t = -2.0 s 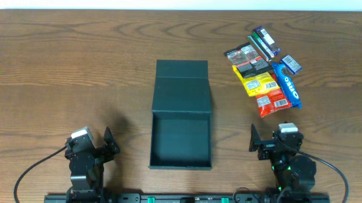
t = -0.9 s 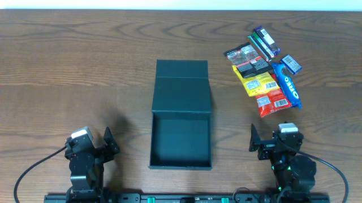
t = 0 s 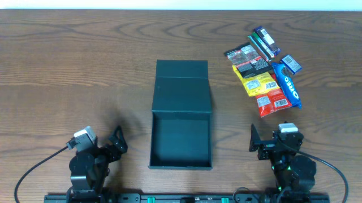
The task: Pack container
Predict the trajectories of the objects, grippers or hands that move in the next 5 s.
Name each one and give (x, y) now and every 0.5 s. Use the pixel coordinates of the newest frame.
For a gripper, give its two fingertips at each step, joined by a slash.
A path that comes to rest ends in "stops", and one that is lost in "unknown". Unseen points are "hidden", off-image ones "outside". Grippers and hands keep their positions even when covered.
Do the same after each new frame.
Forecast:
dark green box with open lid: (181, 114) (181, 114) (181, 114) (181, 114) (181, 114) (181, 114) (185, 111) (176, 88) (180, 66) stops
robot's left gripper: (95, 136)/(118, 127) (124, 129)/(143, 132) (123, 113)/(145, 116) (140, 106)/(165, 117) (141, 116)/(162, 124) (152, 123)/(160, 125) (157, 116)/(158, 116) (147, 94)/(148, 93) (153, 59)/(154, 59) (154, 63)/(155, 63) (145, 69)/(167, 69)

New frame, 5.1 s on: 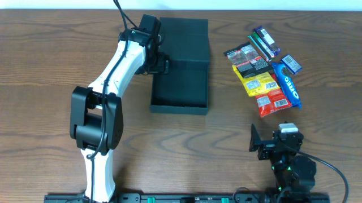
robot's left gripper: (146, 71)/(165, 71) (154, 76)/(155, 76) (153, 79)/(154, 79) (141, 78)/(162, 77) (137, 64)/(164, 63) (126, 60)/(157, 61) (128, 51)/(159, 52) (118, 45)/(150, 46) (114, 49)/(146, 50) stops
robot's right gripper: (253, 125)/(283, 122) (253, 125)/(283, 122) (253, 125)/(283, 122) (253, 125)/(283, 122) (253, 125)/(283, 122) (252, 116)/(268, 118) (262, 101)/(271, 105) (255, 52)/(280, 60) (238, 59)/(265, 49) (227, 65)/(248, 52) (234, 64)/(250, 54)

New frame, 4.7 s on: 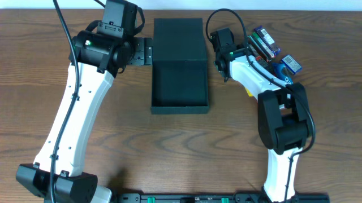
black and red snack bag: (249, 59) (253, 58) (255, 57) (214, 48) (177, 46) (166, 65) (165, 77) (161, 85) stops
robot's left gripper: (113, 49)/(146, 50) (113, 47)/(146, 49) (113, 47)/(145, 48) (90, 45)/(122, 42) (57, 50)/(89, 40) (60, 49)/(91, 39) (61, 49)/(92, 39) (63, 49)/(93, 39) (63, 49)/(94, 39) stops
robot's right gripper: (228, 64)/(248, 51) (238, 62)/(251, 55) (243, 60)/(243, 60) (224, 27)/(224, 27) (173, 46)/(173, 46) (158, 51)/(158, 51) (169, 70)/(169, 70) (182, 61)/(190, 74) (167, 77)/(167, 77) (155, 84)/(155, 84) (163, 97)/(163, 97)

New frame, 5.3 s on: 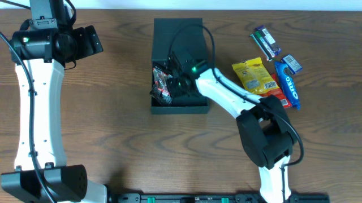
dark green box with open lid: (179, 67) (179, 67) (178, 67) (178, 67) (180, 66) (184, 64) (187, 63) stops
black and red snack bag: (163, 85) (163, 85) (162, 86) (161, 86) (165, 85) (171, 84) (176, 83) stops
robot's right gripper: (174, 90)/(174, 90) (165, 78)/(178, 72) (166, 85)/(172, 82) (166, 88)/(178, 80) (161, 82)/(170, 76) (168, 81)/(176, 75) (178, 77)/(182, 73) (177, 78)/(181, 74) (177, 78)/(179, 76) (177, 81)/(184, 74) (181, 83)/(193, 81)

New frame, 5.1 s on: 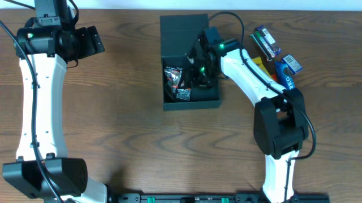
dark green box with open lid: (188, 63) (187, 62) (186, 61) (184, 61) (183, 60) (182, 60) (182, 60) (182, 60) (184, 62) stops
black and red snack bag: (178, 84) (176, 83) (173, 81) (170, 80) (169, 80) (168, 80) (167, 80) (167, 80) (171, 83) (175, 85) (175, 85)
robot's left gripper: (66, 53)/(96, 43) (66, 53)/(96, 43) (66, 53)/(96, 43) (66, 52)/(96, 43) (66, 52)/(96, 43) (66, 52)/(96, 43) (67, 54)/(97, 44) (67, 54)/(97, 45) (67, 54)/(97, 45) (67, 54)/(97, 45) (72, 57)/(101, 48)
robot's right gripper: (179, 87)/(190, 88) (182, 94)/(194, 98) (180, 94)/(184, 96) (180, 94)/(180, 94) (173, 88)/(173, 88) (175, 81)/(175, 81) (155, 77)/(155, 77) (157, 90)/(157, 90) (164, 97)/(164, 97) (173, 72)/(173, 72) (180, 72)/(180, 72)

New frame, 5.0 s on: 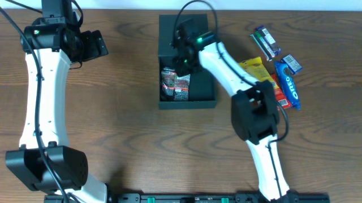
dark green box with open lid: (186, 63) (185, 63) (185, 63) (182, 63) (178, 63) (178, 63) (173, 63) stops
black and red snack bag: (175, 85) (174, 85) (174, 86) (171, 85) (166, 84) (166, 84) (162, 84) stops
robot's left gripper: (72, 57)/(101, 48) (73, 57)/(102, 47) (90, 61)/(116, 53) (125, 77)/(147, 70) (126, 79)/(148, 71) (135, 81)/(136, 81) (140, 94)/(141, 94) (143, 96)/(143, 96) (130, 76)/(132, 75) (104, 70)/(123, 63) (104, 70)/(122, 62)
robot's right gripper: (180, 72)/(180, 72) (176, 77)/(176, 77) (220, 44)/(220, 44) (215, 88)/(215, 88) (206, 84)/(206, 84) (205, 66)/(205, 66) (199, 66)/(199, 66) (200, 66)/(200, 66) (232, 65)/(242, 64) (243, 75)/(258, 69) (244, 87)/(259, 78)

